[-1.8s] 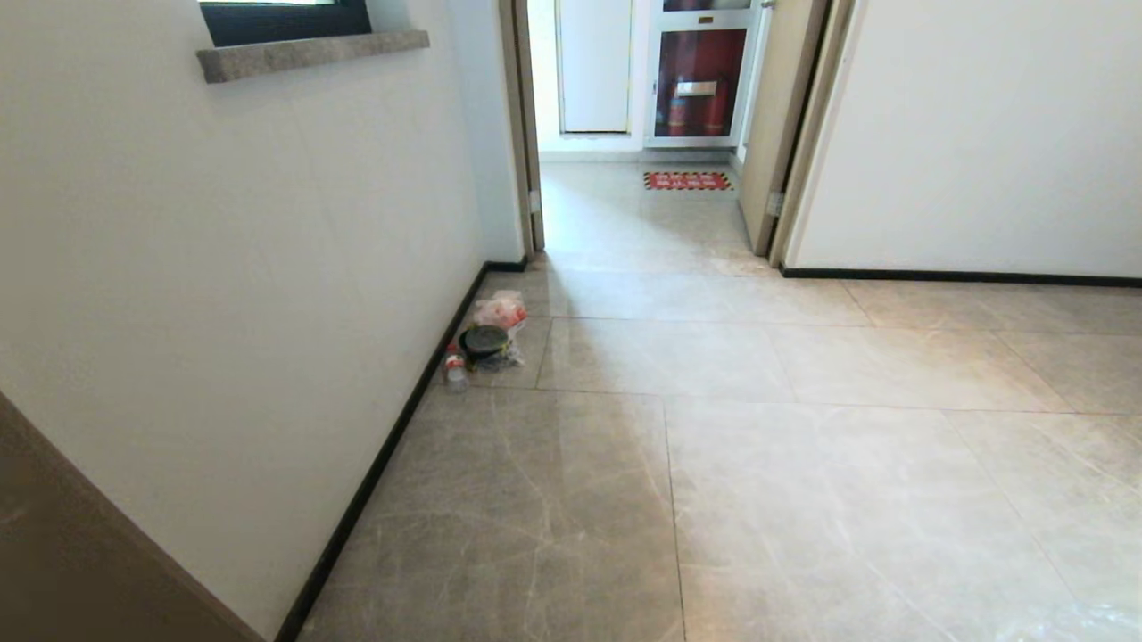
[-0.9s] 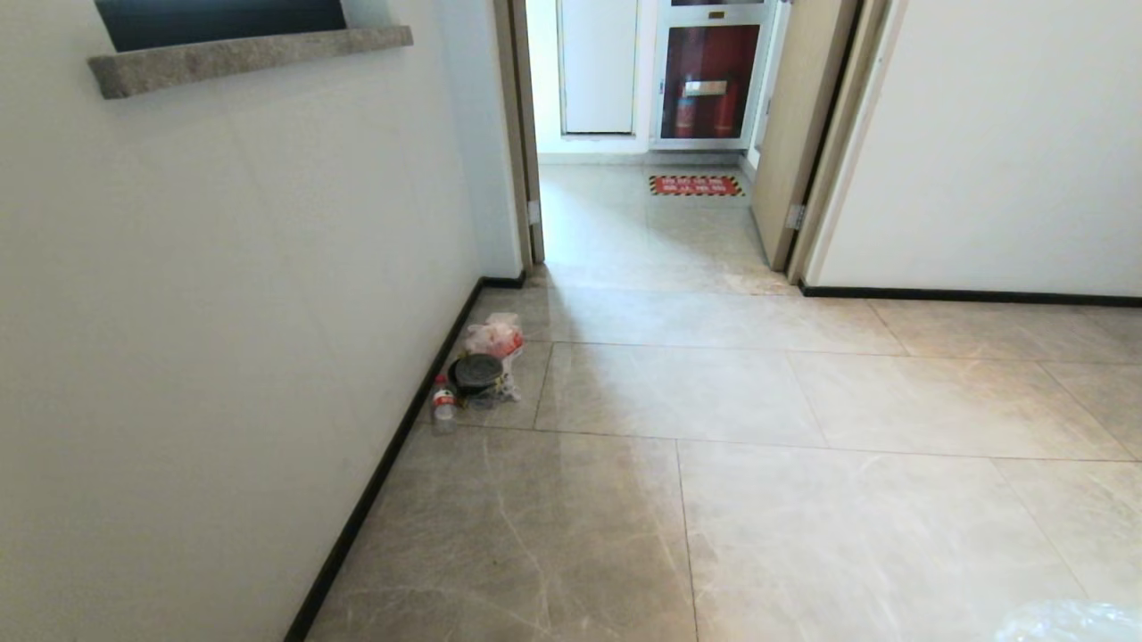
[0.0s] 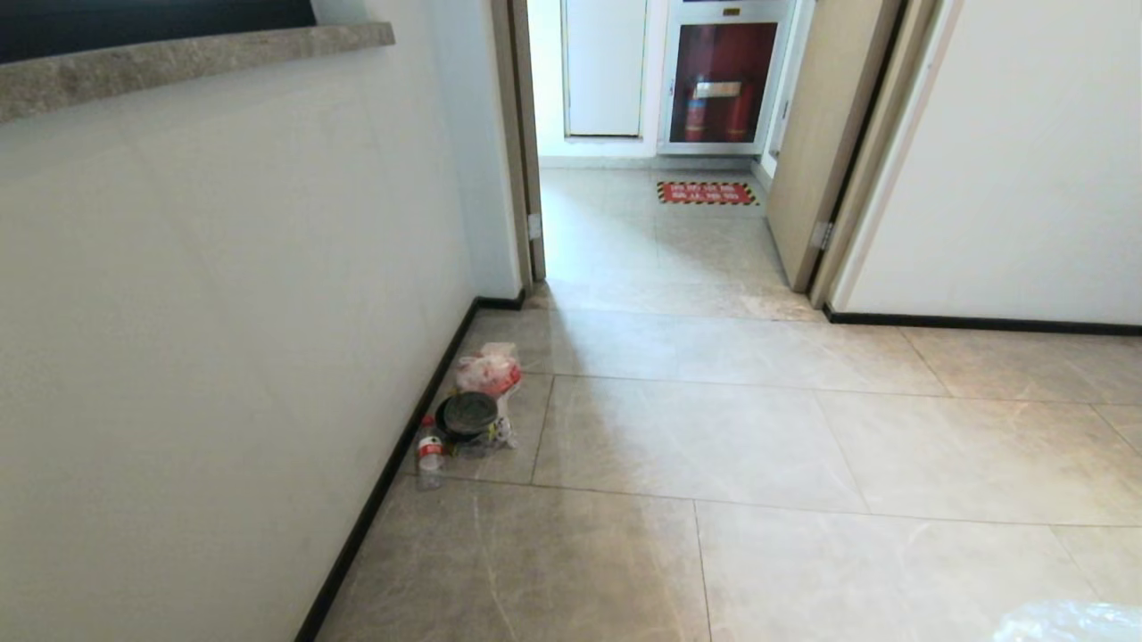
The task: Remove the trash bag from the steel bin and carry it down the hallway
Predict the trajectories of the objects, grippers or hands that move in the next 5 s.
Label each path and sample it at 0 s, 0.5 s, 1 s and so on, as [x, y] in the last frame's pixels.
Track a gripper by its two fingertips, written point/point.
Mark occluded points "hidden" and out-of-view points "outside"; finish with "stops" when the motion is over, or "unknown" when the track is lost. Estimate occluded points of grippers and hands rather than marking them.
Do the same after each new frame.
translucent white trash bag: [1074, 628] [1074, 628] [1067, 623] [1047, 619] [1076, 628] stops

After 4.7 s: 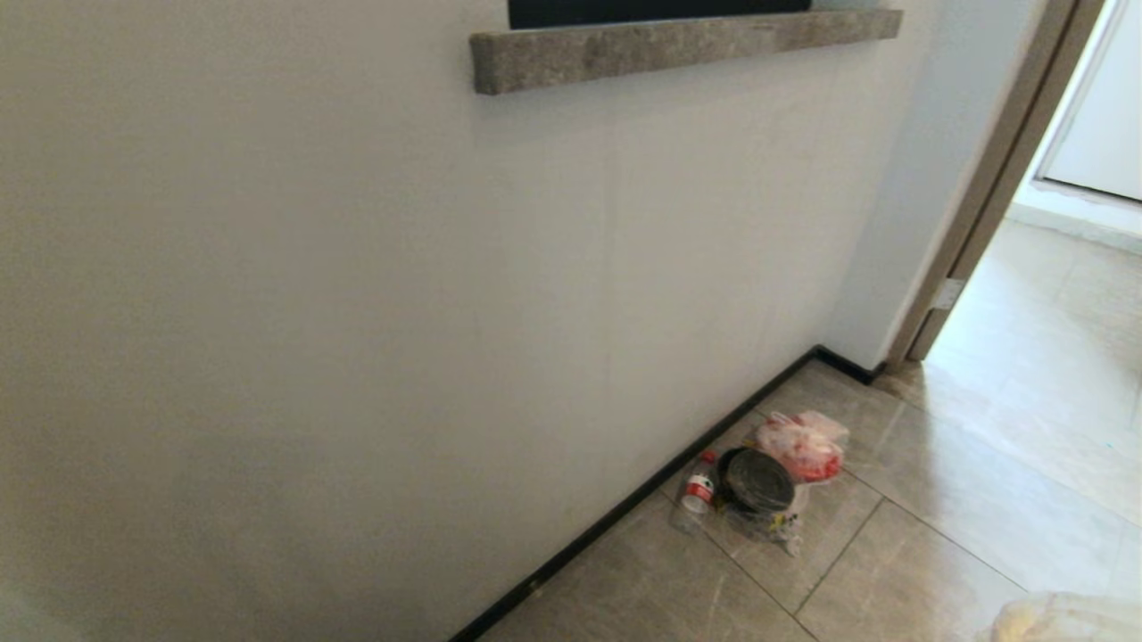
translucent white trash bag: [1069, 624] [1073, 626] [1070, 626] [1073, 627] [1074, 627] [1071, 626] [1070, 625] [1058, 621] [1037, 618] [1022, 613] [1019, 601]

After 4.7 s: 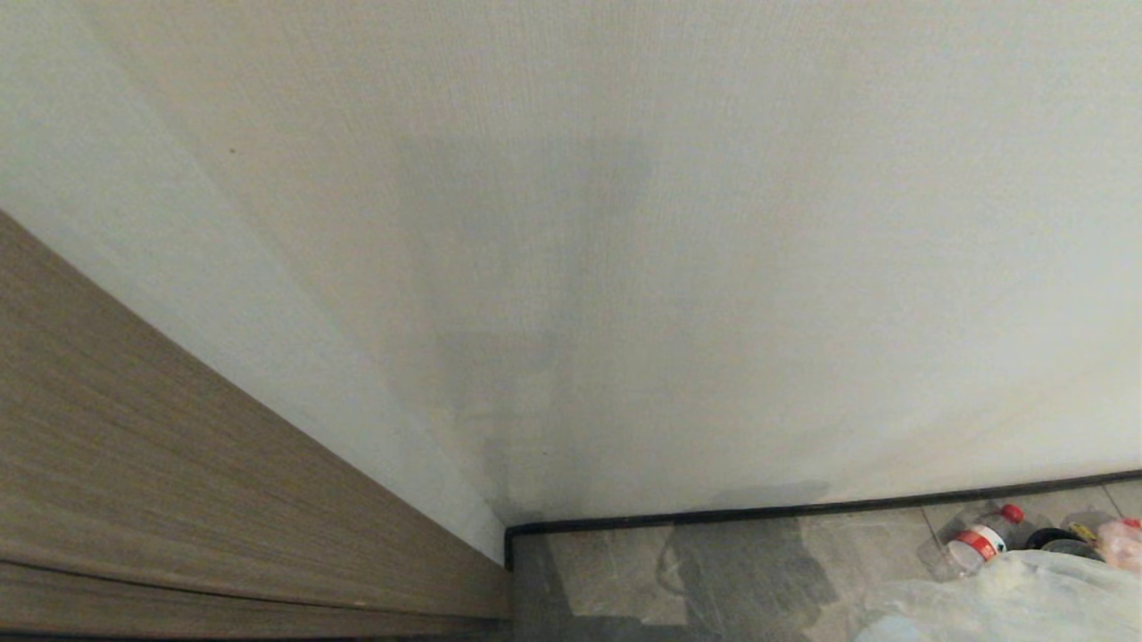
translucent white trash bag: [1017, 612] [1021, 596] [1024, 580] [984, 593] [944, 602] [898, 596] [850, 589] [828, 591] [822, 591] [830, 591] [834, 593]
robot's right gripper: outside outside outside [1073, 591]/[1075, 590] [1001, 622]/[1003, 621] [940, 605]/[942, 604] [876, 591]/[895, 579] [858, 615]/[911, 585] [855, 587]/[924, 553] [899, 551]/[989, 520] [961, 575]/[1069, 546]

